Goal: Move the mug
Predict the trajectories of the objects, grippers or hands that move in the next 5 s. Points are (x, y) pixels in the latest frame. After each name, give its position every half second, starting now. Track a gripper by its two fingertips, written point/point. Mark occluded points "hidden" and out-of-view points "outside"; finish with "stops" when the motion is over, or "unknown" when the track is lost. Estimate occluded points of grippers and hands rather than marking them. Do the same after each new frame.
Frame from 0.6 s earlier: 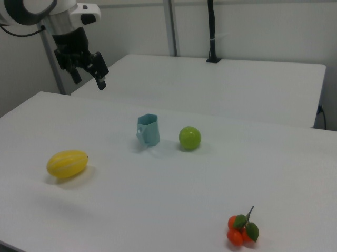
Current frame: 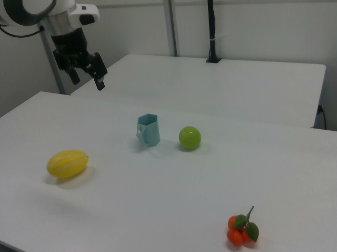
light blue hexagonal mug: (148, 130) (148, 130) (148, 130) (148, 130) (148, 130) (148, 130) (148, 130) (149, 130) (149, 129) (150, 129) (148, 121)
black two-finger gripper: (76, 83)/(100, 89) (80, 87)/(103, 92) (83, 90)/(106, 95) (98, 101)/(119, 107) (113, 114)/(133, 120) (124, 125)/(142, 130) (130, 133)/(144, 138) (134, 140)/(146, 143) (137, 141)/(147, 144) (140, 143)/(147, 145) (139, 136)/(144, 138)

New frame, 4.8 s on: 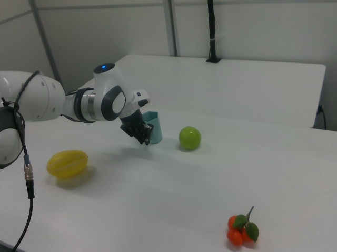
light blue hexagonal mug: (151, 128) (146, 112) (141, 96) (134, 88) (122, 117) (109, 146) (108, 171) (115, 183) (121, 184) stops
black two-finger gripper: (142, 143)/(147, 145) (136, 128)/(141, 130) (130, 113)/(135, 115) (123, 105)/(128, 107) (109, 133)/(115, 135) (95, 162)/(101, 164) (93, 187)/(100, 188) (100, 200)/(108, 202) (108, 201)/(115, 203) (104, 201)/(119, 205) (98, 201)/(123, 207)

